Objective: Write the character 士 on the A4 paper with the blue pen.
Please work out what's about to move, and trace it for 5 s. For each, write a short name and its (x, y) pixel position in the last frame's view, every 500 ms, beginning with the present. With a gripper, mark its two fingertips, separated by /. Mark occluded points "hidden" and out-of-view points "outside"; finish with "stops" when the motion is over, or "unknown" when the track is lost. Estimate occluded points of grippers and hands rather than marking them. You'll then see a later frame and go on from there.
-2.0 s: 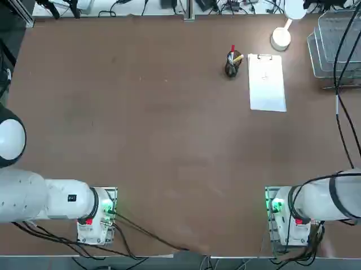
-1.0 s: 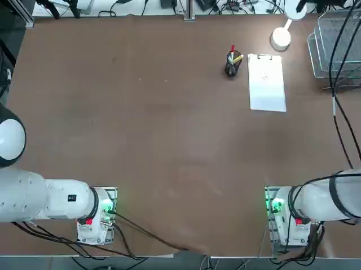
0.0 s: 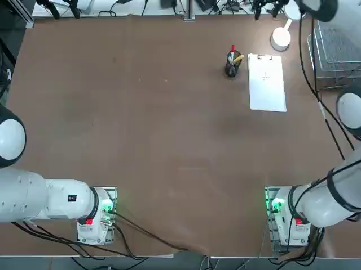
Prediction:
right gripper: (257, 20)/(275, 17) (243, 26)/(259, 25) (231, 36)/(246, 35) (225, 43)/(239, 43) (223, 50)/(235, 50) (223, 55)/(235, 55) (223, 58)/(235, 57) (224, 58)/(234, 58) (225, 58)/(232, 58) (227, 57)/(232, 57) (228, 57)/(232, 57)

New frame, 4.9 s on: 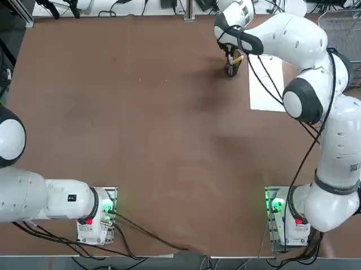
blue pen: (231, 64) (232, 63) (233, 55) (240, 38) (253, 29) (265, 44) (269, 60) (275, 70) (278, 76) (280, 77) (281, 78)
right gripper: (228, 57)/(231, 57) (228, 56)/(232, 56) (231, 49)/(235, 49) (237, 30)/(243, 30) (251, 21)/(257, 20) (264, 36)/(269, 35) (268, 53)/(273, 52) (273, 64)/(278, 63) (277, 70)/(282, 69) (279, 72)/(283, 71) (280, 72)/(285, 71)

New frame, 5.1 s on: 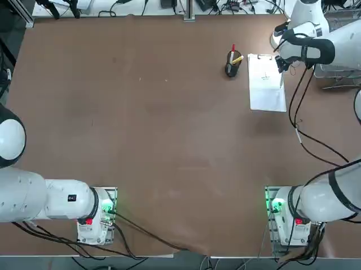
blue pen: (281, 78) (281, 79) (280, 79) (280, 79) (279, 79) (278, 79) (278, 77) (279, 74) stops
right gripper: (280, 73)/(285, 71) (279, 74)/(284, 73) (279, 74)/(284, 73) (279, 74)/(284, 73) (276, 73)/(281, 73) (275, 74)/(280, 73) (276, 70)/(281, 69) (278, 67)/(283, 66) (279, 64)/(284, 63) stops

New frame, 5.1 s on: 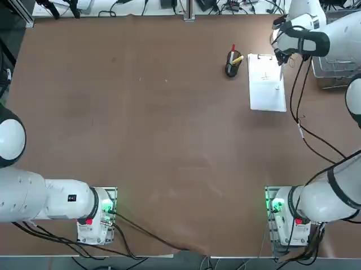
blue pen: (281, 72) (281, 73) (281, 73) (280, 73) (277, 73) (275, 74) (273, 75) (273, 75) (277, 73) stops
right gripper: (280, 65)/(285, 64) (279, 66)/(284, 65) (279, 67)/(284, 65) (278, 67)/(283, 66) (275, 67)/(280, 66) (273, 67)/(278, 66) (270, 68)/(275, 67) (271, 68)/(276, 66) (275, 67)/(280, 65) (278, 67)/(283, 65) (277, 69)/(282, 68)

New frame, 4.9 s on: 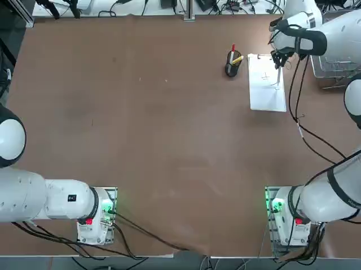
blue pen: (279, 74) (279, 76) (278, 76) (278, 76) (277, 76) (277, 74) (277, 71) (276, 67) (275, 62) (269, 55) (259, 48)
right gripper: (277, 69)/(282, 67) (276, 70)/(281, 69) (276, 70)/(281, 68) (275, 69)/(281, 68) (275, 68)/(280, 67) (275, 67)/(280, 66) (274, 65)/(280, 64) (274, 61)/(279, 60) (273, 55)/(278, 54) (267, 48)/(273, 47) (257, 40)/(263, 40)

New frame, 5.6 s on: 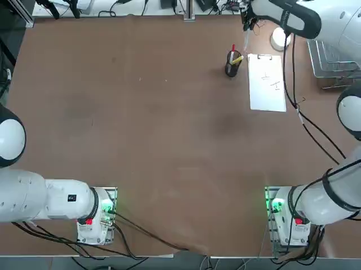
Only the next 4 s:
blue pen: (246, 40) (242, 45) (238, 50) (234, 55) (233, 59) (232, 62) stops
right gripper: (245, 31)/(250, 30) (241, 36)/(246, 36) (237, 41)/(242, 41) (232, 47)/(237, 47) (231, 51)/(236, 51) (230, 56)/(234, 56) (227, 54)/(237, 54) (229, 37)/(243, 36) (239, 19)/(257, 18)

